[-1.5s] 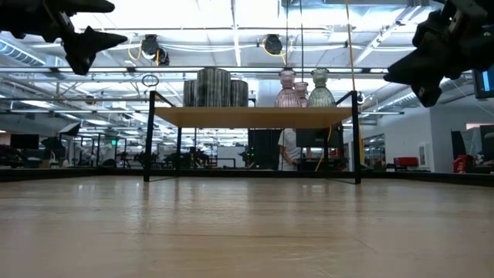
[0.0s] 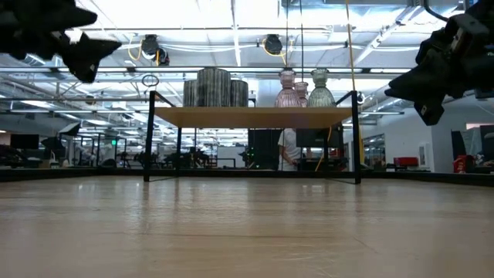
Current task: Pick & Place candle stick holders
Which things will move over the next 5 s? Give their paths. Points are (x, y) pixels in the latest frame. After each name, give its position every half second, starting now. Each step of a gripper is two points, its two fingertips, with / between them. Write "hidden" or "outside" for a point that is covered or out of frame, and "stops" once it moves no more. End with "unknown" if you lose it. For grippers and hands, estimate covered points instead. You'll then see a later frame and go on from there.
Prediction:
robot's left gripper: (119, 38)/(97, 11) (120, 61)/(97, 39) (130, 70)/(110, 50) (130, 64)/(112, 44) (122, 63)/(105, 43) (115, 66)/(97, 49) (116, 70)/(96, 54) stops
robot's right gripper: (387, 87)/(386, 92) (386, 87)/(385, 92) (386, 85)/(384, 90) (385, 85)/(384, 90) (384, 80)/(383, 85) (384, 79)/(382, 85) (383, 84)/(381, 89) (380, 83)/(378, 88) (379, 78)/(378, 83) stops

